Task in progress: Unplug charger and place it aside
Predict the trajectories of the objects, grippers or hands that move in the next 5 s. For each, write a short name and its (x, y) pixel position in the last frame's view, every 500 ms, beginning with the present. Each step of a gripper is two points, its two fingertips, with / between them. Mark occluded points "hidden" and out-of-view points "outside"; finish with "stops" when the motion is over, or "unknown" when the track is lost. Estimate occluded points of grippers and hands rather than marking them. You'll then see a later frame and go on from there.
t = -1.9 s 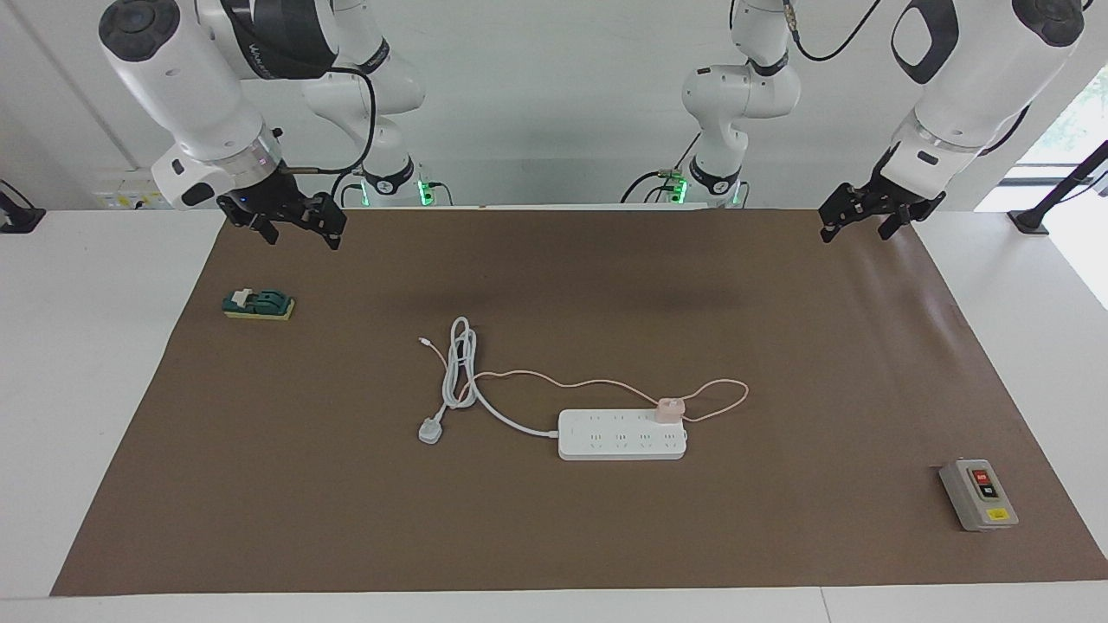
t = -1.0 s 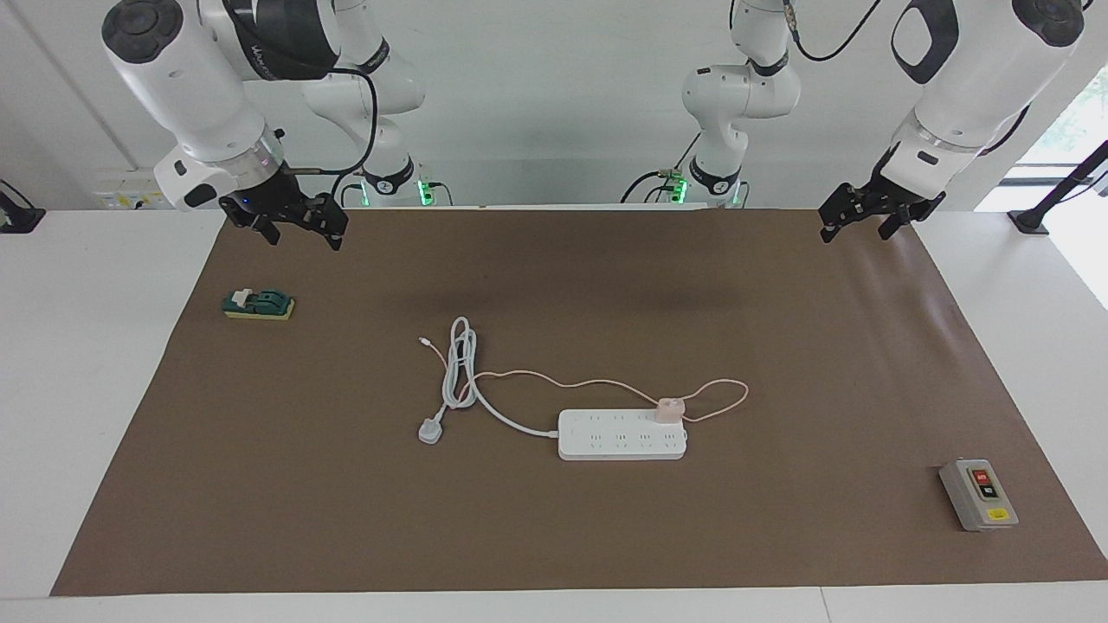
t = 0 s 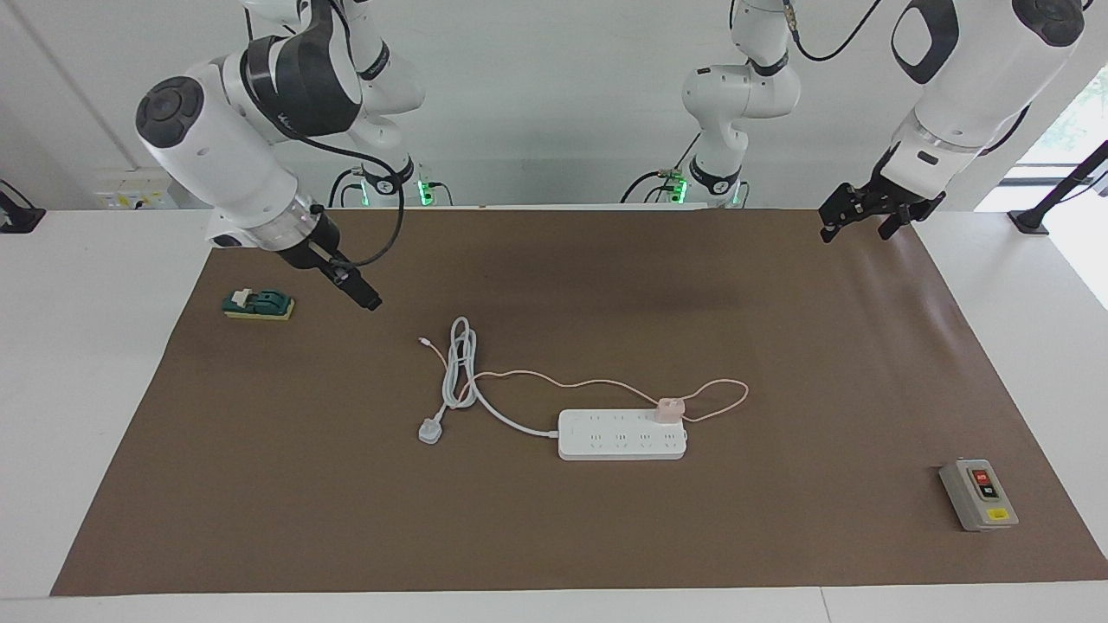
robot's left gripper: (829, 237)/(883, 233) (817, 236)/(871, 234) (811, 246)/(860, 234) (749, 309)/(775, 275) (709, 376)/(710, 331) (711, 400)/(705, 353) (706, 414)/(697, 367) (683, 422)/(673, 376) (670, 425)/(661, 381) stops
robot's right gripper: (337, 270)/(370, 301) (429, 296)/(443, 339) (483, 338)/(484, 385) (526, 359)/(533, 404) (538, 385)/(545, 431) (551, 393)/(558, 438) (555, 407)/(562, 452) (559, 417)/(566, 462) (572, 410)/(580, 455) (580, 403)/(590, 447) (573, 409)/(580, 453)

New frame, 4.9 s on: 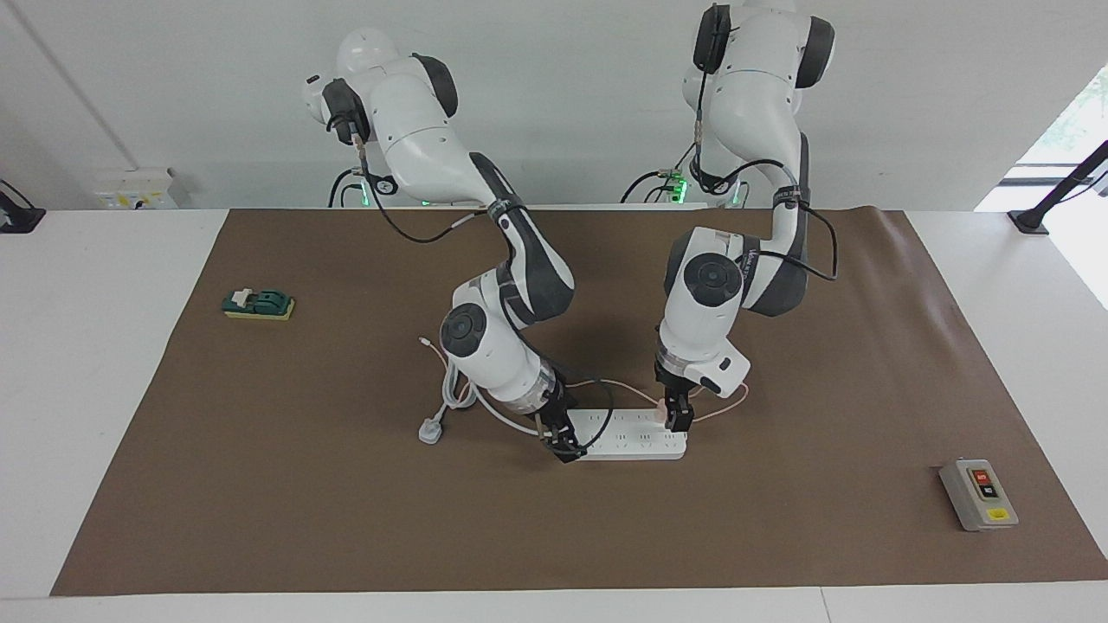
pink charger with cable: (670, 410) (670, 410) (670, 410) (670, 410) (670, 410) (670, 410) (670, 410) (675, 392) (682, 372) (693, 350) (726, 317)
robot's left gripper: (673, 425)/(663, 382) (673, 424)/(668, 400) (672, 420)/(669, 405) (672, 420)/(668, 406) (672, 421)/(668, 406) (672, 421)/(668, 406) (672, 420)/(668, 406) (673, 418)/(669, 404) (689, 374)/(687, 359) (684, 361)/(693, 349) (720, 311)/(734, 305)

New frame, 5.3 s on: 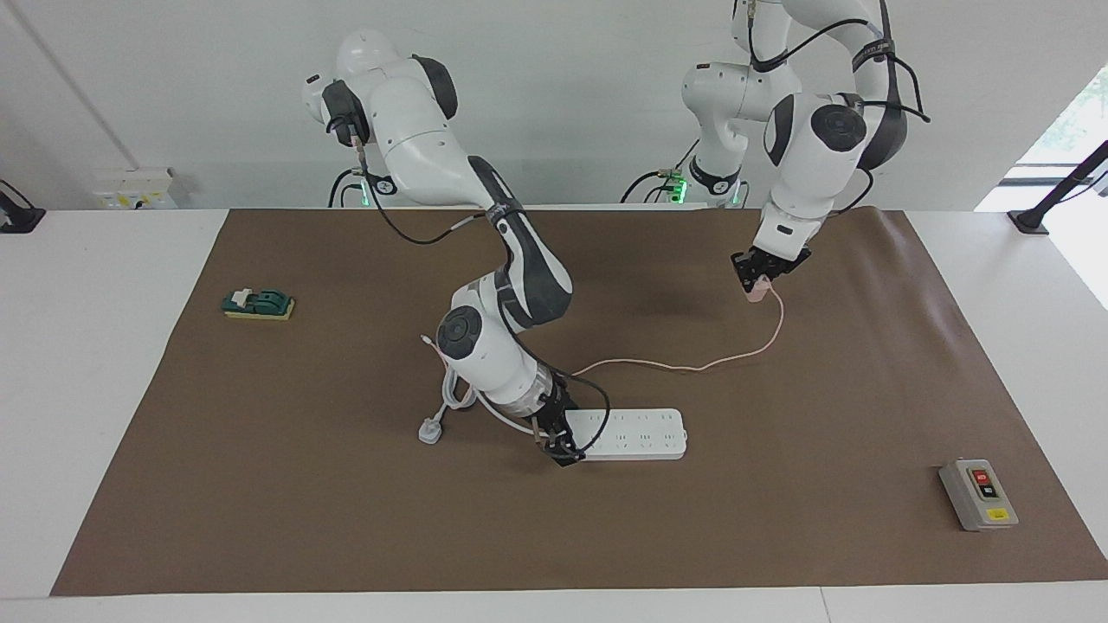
robot's left gripper: (750, 288)/(764, 286) (773, 286)/(787, 285) (761, 286)/(791, 283) (788, 276)/(826, 272) (842, 241)/(884, 236) (855, 231)/(901, 224) (859, 224)/(910, 216) (864, 234)/(918, 227) (832, 232)/(887, 227) stops
robot's right gripper: (574, 413)/(580, 457) (555, 390)/(560, 435) (467, 350)/(484, 393) (398, 302)/(431, 333) (316, 278)/(360, 303) (266, 259)/(324, 262) (242, 234)/(302, 238) (250, 233)/(310, 237) stops

